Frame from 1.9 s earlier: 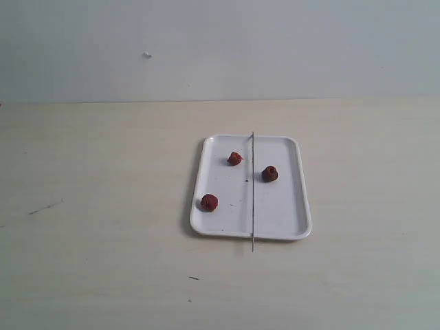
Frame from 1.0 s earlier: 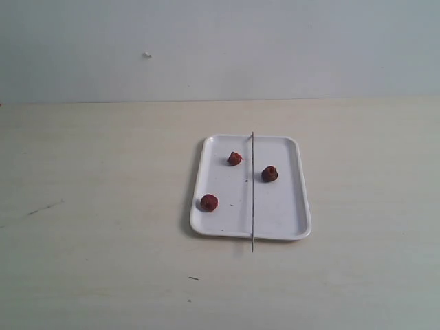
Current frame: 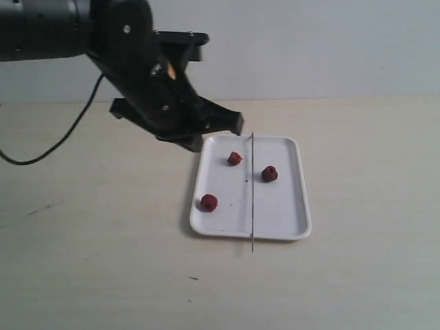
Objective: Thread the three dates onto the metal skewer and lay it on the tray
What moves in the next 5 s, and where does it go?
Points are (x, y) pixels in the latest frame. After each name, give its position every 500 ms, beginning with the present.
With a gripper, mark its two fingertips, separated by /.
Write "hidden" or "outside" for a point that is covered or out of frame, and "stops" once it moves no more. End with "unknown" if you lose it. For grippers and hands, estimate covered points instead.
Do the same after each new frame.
thin metal skewer: (252, 192) (252, 192) (252, 192) (252, 192) (252, 192) (253, 192) (249, 166) (224, 104) (139, 119) (89, 158) (81, 152)
robot's left gripper: (197, 148)/(197, 148) (240, 179)/(259, 183) (249, 203)/(272, 207) (247, 204)/(271, 208) (245, 211)/(269, 216) (247, 214)/(262, 217) (254, 203)/(255, 204) (200, 125)/(201, 126) (115, 141)/(116, 142) (66, 176)/(66, 177) (53, 206)/(54, 207)

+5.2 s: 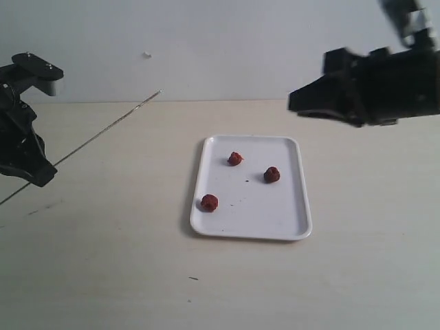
thin metal skewer: (78, 149) (72, 143) (73, 143) (76, 141) (78, 139) (79, 137) (79, 137) (79, 137) (91, 135) (110, 140) (150, 139)
robot's left gripper: (47, 180)/(48, 181) (40, 176)/(42, 177) (42, 175)/(44, 176) (53, 171)/(54, 172) (59, 165)/(60, 165) (60, 166)/(61, 167) (60, 166)/(61, 167) (60, 166)/(61, 166) (64, 154)/(65, 154) (88, 165)/(89, 166) (122, 163)/(122, 164)
robot's right gripper: (284, 104)/(293, 110) (274, 82)/(296, 70) (354, 89)/(377, 69) (276, 167)/(301, 158) (256, 175)/(280, 167) (263, 187)/(286, 179) (259, 187)/(282, 179) (260, 186)/(276, 181) (265, 189)/(279, 184) (250, 136)/(264, 136) (245, 89)/(256, 96)

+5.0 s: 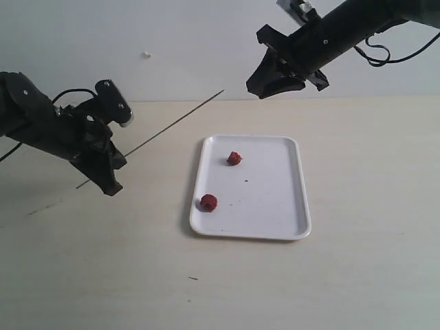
thin metal skewer: (150, 139) (162, 135) (167, 134) (172, 133) (177, 132) (181, 130) (179, 126) (179, 126) (182, 124) (196, 116) (201, 106)
robot's left gripper: (122, 163)/(122, 164) (133, 157)/(133, 158) (138, 155)/(139, 157) (145, 154)/(145, 155) (144, 153)/(145, 154) (146, 151)/(146, 153) (149, 146)/(149, 147) (149, 147)/(150, 149) (152, 145)/(153, 146) (164, 137)/(164, 139) (167, 131)/(167, 132)
robot's right gripper: (245, 89)/(256, 96) (243, 86)/(254, 94) (243, 86)/(254, 93) (250, 77)/(259, 87) (249, 83)/(257, 94) (248, 82)/(256, 93) (249, 82)/(257, 92) (249, 82)/(257, 92) (250, 84)/(258, 94) (244, 84)/(252, 94) (235, 65)/(253, 92)

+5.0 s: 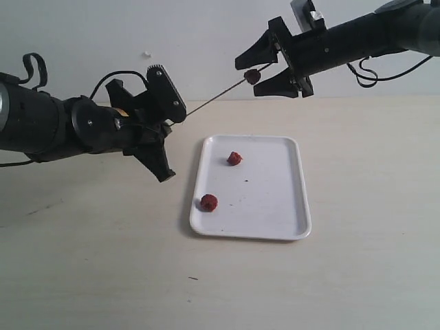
thin metal skewer: (201, 106) (148, 73) (150, 67) (100, 67) (88, 74) (87, 76) (87, 76) (87, 76) (88, 81) (88, 88) (89, 94)
dark red date: (252, 76) (178, 23) (168, 12) (117, 12) (105, 22) (105, 25) (105, 25) (105, 25) (106, 31) (107, 38) (107, 46)
red date: (209, 202) (209, 202) (209, 202) (209, 202) (209, 202) (209, 202) (209, 202) (209, 202) (217, 195) (227, 186) (237, 177)
robot's left gripper: (167, 131)/(167, 132) (133, 110)/(135, 111) (143, 105)/(144, 106) (96, 100)/(97, 100) (82, 108)/(83, 108) (82, 109)/(83, 110) (82, 110)/(83, 110) (82, 110)/(83, 110) (82, 110)/(83, 110) (82, 110)/(84, 110) (83, 127)/(84, 127)
robot's right gripper: (235, 65)/(253, 92) (280, 38)/(303, 53) (255, 92)/(281, 82) (211, 145)/(241, 132) (191, 178)/(227, 165) (186, 207)/(224, 200) (190, 207)/(227, 204) (190, 205)/(224, 204) (196, 203)/(229, 202) (202, 205)/(221, 204) (226, 181)/(244, 181)

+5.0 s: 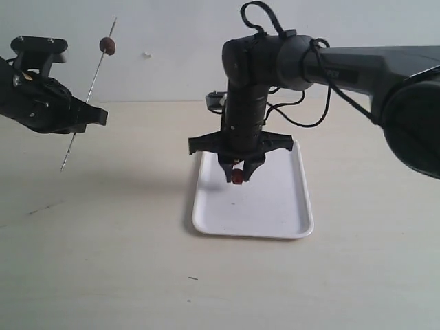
thin metal skewer: (89, 94) (131, 152) (184, 187) (184, 182) (175, 180) (173, 186) (173, 182) (174, 171) (178, 172) (184, 167) (186, 160)
dark red date: (107, 46) (161, 104) (220, 133) (216, 128) (202, 128) (198, 135) (197, 131) (197, 119) (201, 120) (205, 114) (208, 108)
red date: (237, 177) (239, 124) (241, 107) (228, 97) (220, 90) (216, 87) stops
robot's left gripper: (83, 127)/(84, 127) (122, 178)/(124, 179) (173, 216)/(175, 216) (175, 212)/(177, 212) (168, 205)/(169, 205) (167, 200)/(168, 200) (165, 203)/(167, 203) (168, 200)/(169, 200) (177, 205)/(178, 205) (180, 199)/(181, 199) (182, 189)/(183, 189)
robot's right gripper: (226, 181)/(244, 181) (229, 124)/(245, 127) (231, 106)/(246, 111) (217, 94)/(232, 102) (209, 85)/(222, 95) (205, 81)/(218, 93) (208, 78)/(221, 89) (208, 79)/(221, 89) (207, 79)/(220, 89) stops

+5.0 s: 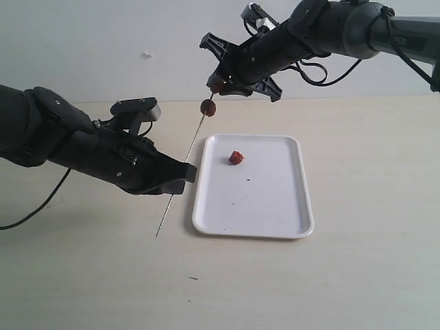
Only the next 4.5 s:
thin metal skewer: (186, 160) (195, 147) (199, 135) (198, 136) (144, 138) (132, 126) (134, 125) stops
dark red date: (208, 108) (212, 102) (212, 100) (214, 102) (162, 107) (152, 93) stops
red date: (217, 86) (216, 90) (216, 89) (218, 91) (168, 97) (158, 82) (160, 81) stops
robot's left gripper: (182, 189)/(183, 189) (190, 179)/(191, 179) (194, 166)/(195, 166) (189, 167)/(191, 168) (137, 166)/(138, 166) (123, 156)/(124, 156) (125, 155)/(126, 155) stops
robot's right gripper: (207, 82)/(220, 92) (205, 87)/(218, 96) (205, 88)/(218, 97) (198, 91)/(223, 107) (223, 63)/(253, 68) (246, 127)/(271, 118) (227, 153)/(250, 143) (220, 161)/(243, 154) (217, 163)/(240, 158) (219, 165)/(236, 162)

